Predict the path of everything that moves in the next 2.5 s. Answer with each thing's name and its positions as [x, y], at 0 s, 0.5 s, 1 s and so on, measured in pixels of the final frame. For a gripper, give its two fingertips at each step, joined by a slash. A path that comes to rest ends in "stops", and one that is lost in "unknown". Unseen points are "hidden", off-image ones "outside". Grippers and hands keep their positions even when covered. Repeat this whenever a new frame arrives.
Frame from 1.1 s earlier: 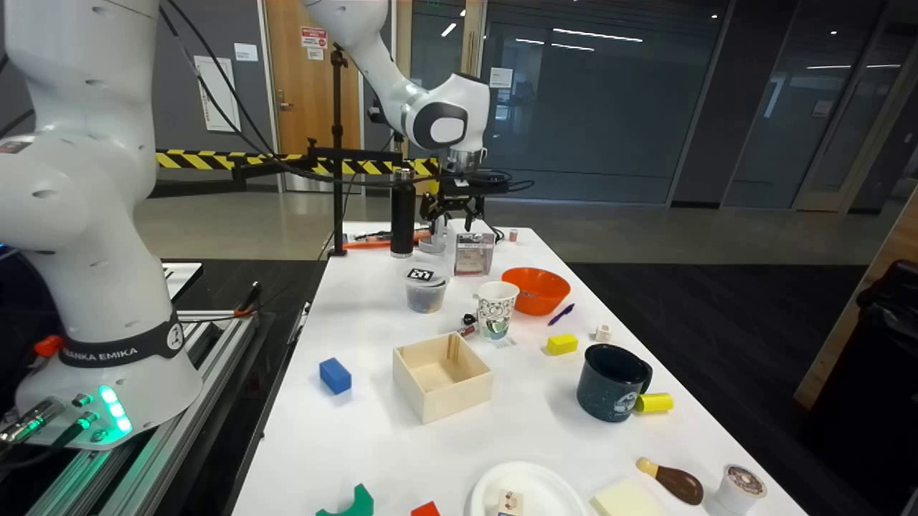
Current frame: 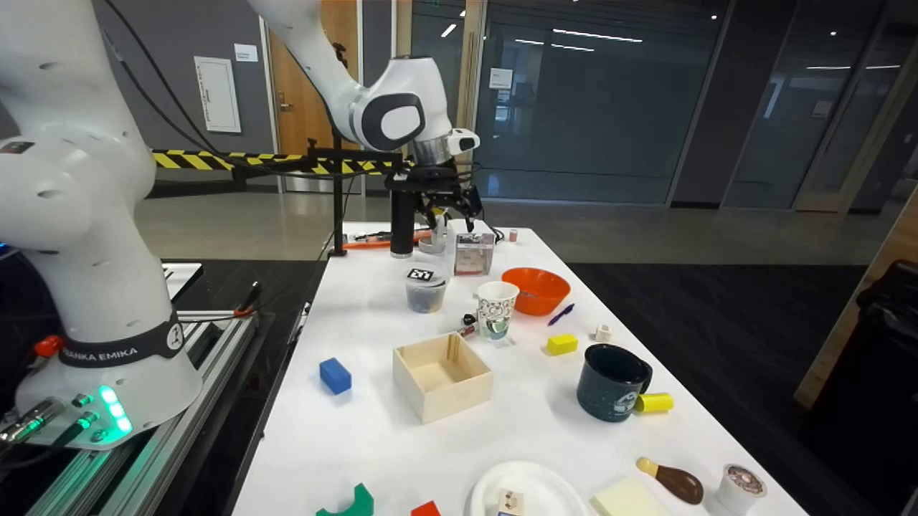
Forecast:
gripper: [470, 230]/[436, 228] [466, 231]/[438, 223] [445, 236]/[424, 219] [385, 232]/[371, 208] [359, 223]/[355, 200] [344, 227]/[347, 208]

